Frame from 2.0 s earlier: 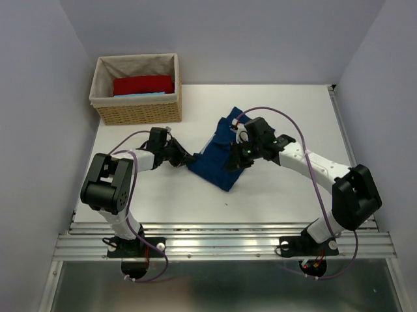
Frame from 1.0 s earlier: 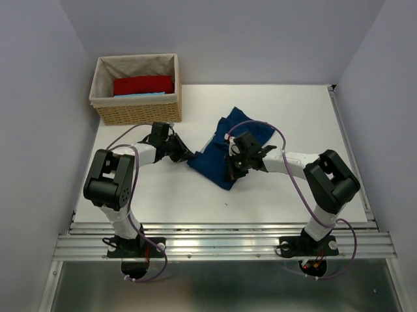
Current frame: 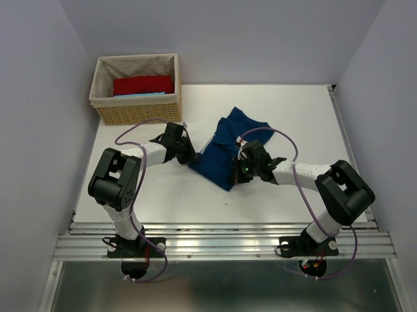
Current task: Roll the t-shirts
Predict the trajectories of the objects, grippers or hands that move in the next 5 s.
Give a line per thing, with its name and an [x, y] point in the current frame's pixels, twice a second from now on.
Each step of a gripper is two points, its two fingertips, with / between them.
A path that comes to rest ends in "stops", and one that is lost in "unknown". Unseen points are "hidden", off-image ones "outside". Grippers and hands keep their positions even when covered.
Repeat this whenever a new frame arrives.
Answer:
robot's left gripper: [200, 160]/[200, 160] [199, 154]/[199, 154] [172, 133]/[175, 132] [168, 154]/[177, 147] [172, 167]/[185, 156] [184, 172]/[196, 160] [188, 171]/[199, 160] [198, 166]/[201, 163] [197, 169]/[198, 168] stops
robot's right gripper: [227, 182]/[227, 182] [226, 172]/[227, 172] [212, 179]/[222, 171] [215, 184]/[223, 174] [219, 178]/[219, 178] [215, 181]/[215, 181] [213, 180]/[213, 180] [213, 180]/[213, 180] [207, 181]/[222, 167] [206, 190]/[218, 174] [207, 183]/[212, 177]

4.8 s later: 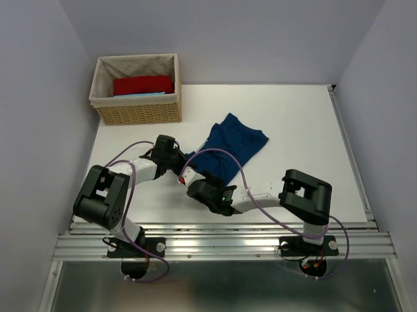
robot's left gripper: [197, 168]/[198, 167] [196, 167]/[197, 165] [189, 167]/[201, 153] [180, 164]/[192, 151] [180, 165]/[193, 153] [187, 163]/[199, 153] [193, 159]/[203, 150] [195, 156]/[205, 147] [197, 155]/[208, 146] [199, 150]/[209, 142] [195, 145]/[207, 136]
robot's right gripper: [205, 188]/[213, 177] [210, 178]/[210, 178] [206, 179]/[206, 179] [204, 177]/[204, 177] [204, 179]/[204, 178] [208, 177]/[208, 177] [211, 175]/[211, 175] [210, 172]/[217, 171] [219, 163]/[226, 160] [218, 173]/[218, 173] [223, 170]/[223, 170]

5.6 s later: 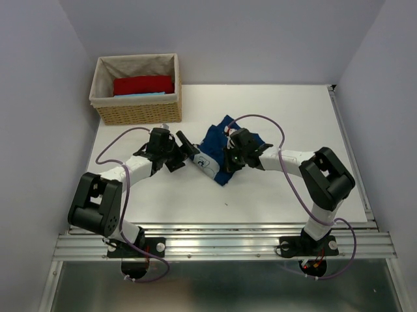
robot's left gripper: [185, 163]/[199, 152] [193, 165]/[204, 153] [197, 161]/[203, 155] [197, 163]/[199, 161] [197, 162]/[199, 160] [197, 160]/[200, 157] [198, 161]/[200, 158] [195, 165]/[204, 155] [188, 158]/[202, 146] [183, 156]/[196, 144] [183, 155]/[196, 144]
robot's right gripper: [222, 169]/[222, 169] [220, 169]/[220, 169] [220, 169]/[220, 169] [220, 167]/[229, 164] [210, 185]/[221, 174] [209, 181]/[220, 169] [209, 176]/[219, 166] [216, 169]/[218, 168] [212, 171]/[213, 170] [209, 169]/[210, 168] [209, 167]/[210, 167]

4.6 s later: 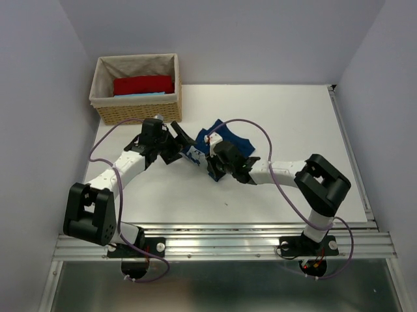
robot's left gripper: [182, 155]/[196, 143] [183, 155]/[196, 143] [191, 153]/[204, 143] [196, 148]/[209, 139] [199, 147]/[211, 138] [201, 146]/[214, 137] [202, 144]/[215, 135] [190, 152]/[202, 143] [191, 157]/[202, 146] [197, 151]/[202, 146] [197, 151]/[200, 148]
robot's right gripper: [208, 168]/[210, 167] [208, 168]/[210, 167] [212, 167]/[213, 167] [214, 166]/[215, 166] [218, 160]/[227, 162] [225, 158]/[226, 158] [225, 160]/[225, 160] [225, 159]/[225, 159] [224, 159]/[224, 159] [225, 159]/[225, 159] [219, 161]/[231, 155]

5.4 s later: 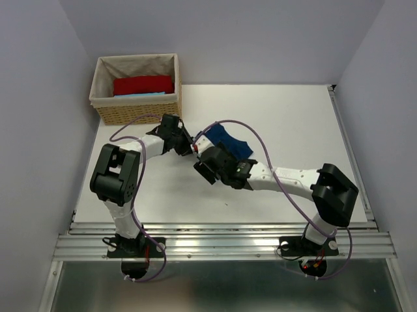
navy blue t-shirt: [220, 150] [221, 151] [220, 152] [218, 152] [216, 153] [213, 153] [211, 155] stops
robot's left gripper: [196, 151]/[199, 149] [198, 153]/[201, 150] [198, 152]/[201, 149] [192, 155]/[205, 144] [189, 149]/[203, 138] [185, 144]/[200, 133] [187, 143]/[200, 135] [194, 146]/[206, 138] [199, 146]/[211, 139] [203, 142]/[214, 135] [206, 140]/[218, 133]
robot's right gripper: [210, 169]/[224, 156] [207, 174]/[218, 161] [217, 168]/[221, 164] [216, 166]/[218, 164] [216, 165]/[219, 163] [209, 161]/[212, 159] [211, 164]/[213, 164] [211, 163]/[212, 165] [213, 162]/[218, 166] [219, 157]/[229, 160] [229, 150]/[229, 150]

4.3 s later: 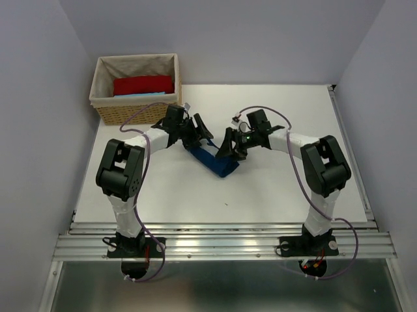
robot's left gripper: [201, 144]/[213, 137] [206, 140]/[217, 133] [207, 140]/[219, 133] [209, 138]/[221, 131] [204, 132]/[217, 126] [204, 139]/[216, 133] [204, 140]/[216, 134] [198, 150]/[211, 144] [188, 151]/[202, 145] [174, 162]/[189, 152] [181, 169]/[192, 159]
robot's right gripper: [216, 157]/[224, 161] [232, 149]/[238, 149] [218, 157]/[218, 157] [221, 157]/[221, 157] [224, 157]/[224, 157] [226, 157]/[226, 157] [224, 153]/[224, 153] [228, 172]/[228, 172] [239, 161]/[240, 161] [240, 150]/[253, 153] [239, 152]/[252, 155]

